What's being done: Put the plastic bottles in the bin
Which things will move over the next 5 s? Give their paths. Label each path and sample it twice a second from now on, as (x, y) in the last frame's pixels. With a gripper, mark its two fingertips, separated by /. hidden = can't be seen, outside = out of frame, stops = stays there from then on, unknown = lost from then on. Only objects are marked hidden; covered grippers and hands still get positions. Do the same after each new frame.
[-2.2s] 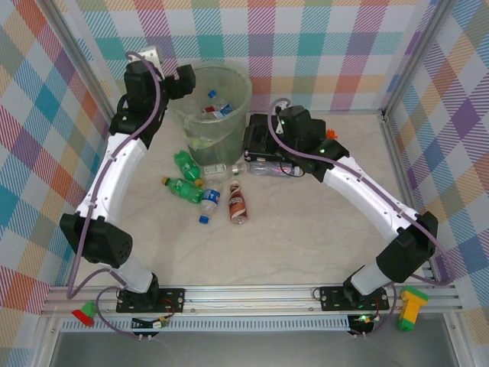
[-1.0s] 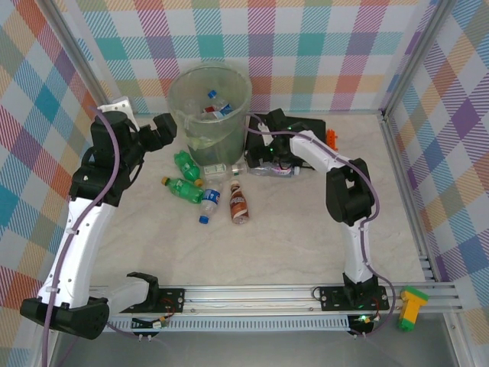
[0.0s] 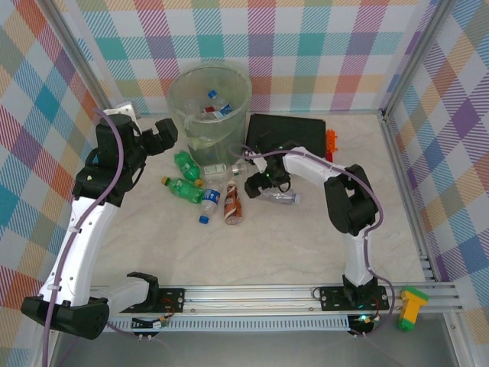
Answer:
clear bottle with white cap: (277, 196) (277, 197) (278, 198) (271, 171) (250, 116) (233, 89) (215, 74) (203, 80) (193, 100) (189, 110) (189, 110)
robot's left gripper: (138, 135)/(168, 125) (136, 137)/(167, 127) (133, 139)/(164, 129) (134, 139)/(165, 129) (136, 139)/(166, 129) (134, 140)/(164, 130) (131, 145)/(161, 134) (124, 155)/(155, 143) (124, 157)/(155, 145) (124, 157)/(155, 145) (136, 170)/(165, 159)
robot's right gripper: (253, 193)/(273, 183) (259, 205)/(275, 194) (263, 202)/(272, 195) (258, 176)/(270, 171) (246, 93)/(258, 96) (235, 65)/(242, 77) (227, 51)/(230, 66) (217, 62)/(219, 76) (217, 54)/(221, 80) (214, 56)/(221, 80) (210, 58)/(224, 79)

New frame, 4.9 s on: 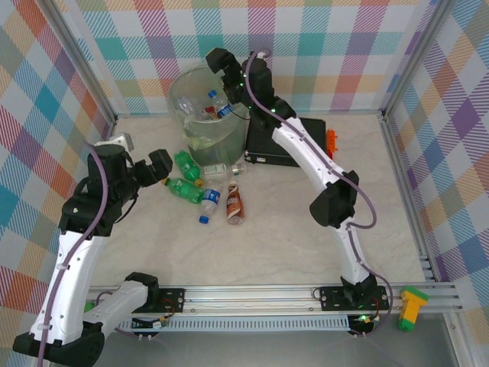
brown coffee bottle: (235, 203) (235, 203) (235, 203) (235, 203) (236, 202) (239, 196) (240, 150) (219, 113) (207, 83) (215, 75) (224, 68)
robot's left gripper: (135, 168)/(164, 156) (151, 186)/(178, 176) (162, 186)/(187, 176) (164, 186)/(189, 177) (165, 186)/(189, 177) (162, 184)/(187, 175) (154, 176)/(181, 166) (152, 170)/(179, 160) (150, 171)/(177, 159) stops
robot's right gripper: (209, 57)/(223, 79) (216, 105)/(239, 118) (228, 175)/(254, 180) (227, 205)/(251, 206) (229, 213)/(248, 213) (232, 209)/(246, 209) (238, 179)/(254, 178) (228, 132)/(244, 122) (216, 106)/(229, 95) (218, 92)/(232, 82) (226, 89)/(240, 79)

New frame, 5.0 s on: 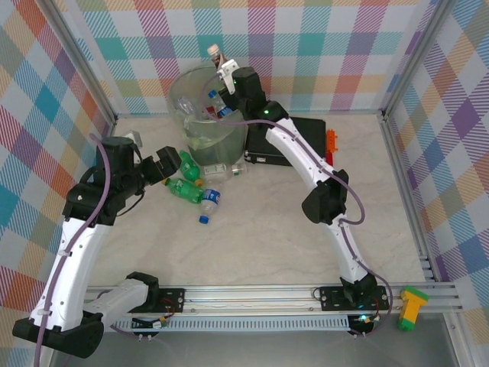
brown coffee bottle: (224, 68) (220, 90) (217, 109) (218, 109) (219, 108) (219, 108) (219, 108) (219, 108) (219, 108) (219, 108) hidden
water bottle with blue label and cap: (210, 202) (210, 202) (210, 202) (210, 202) (210, 202) (211, 202) (212, 201) (215, 202) (219, 203) (225, 186) (231, 131)
robot's left gripper: (147, 170)/(174, 156) (147, 170)/(174, 156) (147, 173)/(174, 159) (162, 194)/(186, 183) (187, 208)/(208, 203) (202, 199)/(222, 198) (205, 197)/(224, 197) (206, 198)/(225, 199) (212, 201)/(226, 202) (219, 188)/(234, 189) (220, 136)/(236, 135)
robot's right gripper: (226, 89)/(240, 79) (218, 93)/(243, 77) (217, 86)/(244, 71) (227, 109)/(258, 99) (243, 146)/(273, 141) (261, 162)/(290, 154) (276, 164)/(306, 156) (276, 164)/(305, 156) (278, 165)/(307, 158) (279, 169)/(307, 161) (271, 165)/(297, 155)

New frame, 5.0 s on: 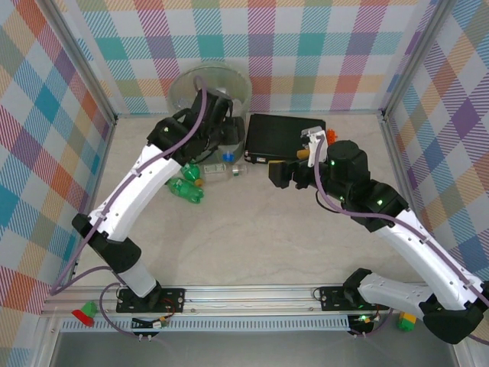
water bottle with blue label and cap: (231, 131) (219, 98) (218, 85) (217, 88) (216, 91) stops
robot's left gripper: (220, 128)/(236, 127) (208, 99)/(221, 92) (205, 88)/(210, 74) (203, 91)/(208, 68) (199, 89)/(207, 64) (174, 96)/(187, 69) (151, 153)/(172, 129) (159, 196)/(177, 175) (171, 201)/(185, 183) (173, 201)/(186, 184) (174, 202)/(185, 188)
robot's right gripper: (270, 163)/(297, 154) (266, 159)/(292, 149) (265, 159)/(291, 149) (265, 159)/(291, 149) (264, 159)/(290, 149) (261, 159)/(286, 149) (248, 165)/(271, 155) (242, 167)/(265, 157) stops

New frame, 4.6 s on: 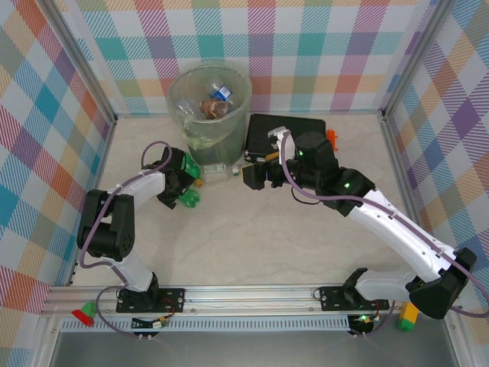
green bottle with yellow cap: (181, 191) (177, 188) (170, 180) (158, 161) (158, 136) (174, 116) (185, 105) (197, 94) (204, 87) (201, 99) (201, 102)
robot's left gripper: (174, 201)/(186, 184) (174, 202)/(185, 188) (167, 189)/(177, 175) (156, 170)/(166, 155) (155, 142)/(164, 126) (178, 113)/(186, 97) (197, 95)/(203, 79) (200, 96)/(210, 72) (192, 97)/(204, 71) (184, 100)/(200, 75) (164, 131)/(187, 112)
robot's right gripper: (243, 170)/(266, 159) (243, 170)/(266, 159) (245, 168)/(268, 158) (241, 161)/(265, 149) (239, 158)/(263, 147) (248, 156)/(273, 145) (251, 155)/(276, 144) (252, 156)/(278, 146) (250, 158)/(276, 148) (246, 161)/(271, 151) (240, 162)/(266, 161)

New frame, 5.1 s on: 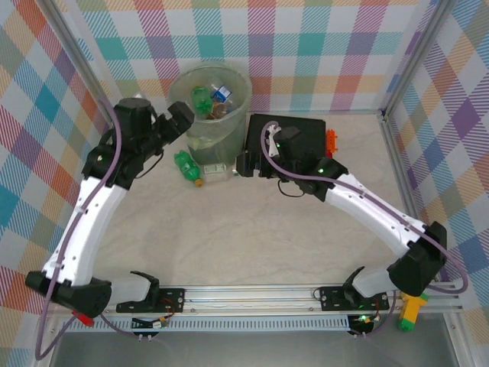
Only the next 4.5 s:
clear square bottle with white label: (221, 171) (221, 171) (221, 171) (221, 171) (230, 176) (247, 183) (253, 185) (255, 187) (257, 189) (258, 190)
robot's left gripper: (164, 132)/(187, 113) (152, 176)/(179, 163) (147, 188)/(175, 176) (141, 193)/(169, 180) (140, 194)/(169, 181) (141, 194)/(170, 182) (140, 194)/(169, 183) (137, 195)/(167, 184) stops
robot's right gripper: (240, 161)/(266, 161) (237, 164)/(257, 177) (229, 170)/(242, 187) (219, 163)/(229, 180) (227, 170)/(234, 184) (254, 181)/(265, 198) (250, 172)/(264, 192) (245, 171)/(258, 191) (249, 180)/(258, 194) (259, 179)/(269, 190)

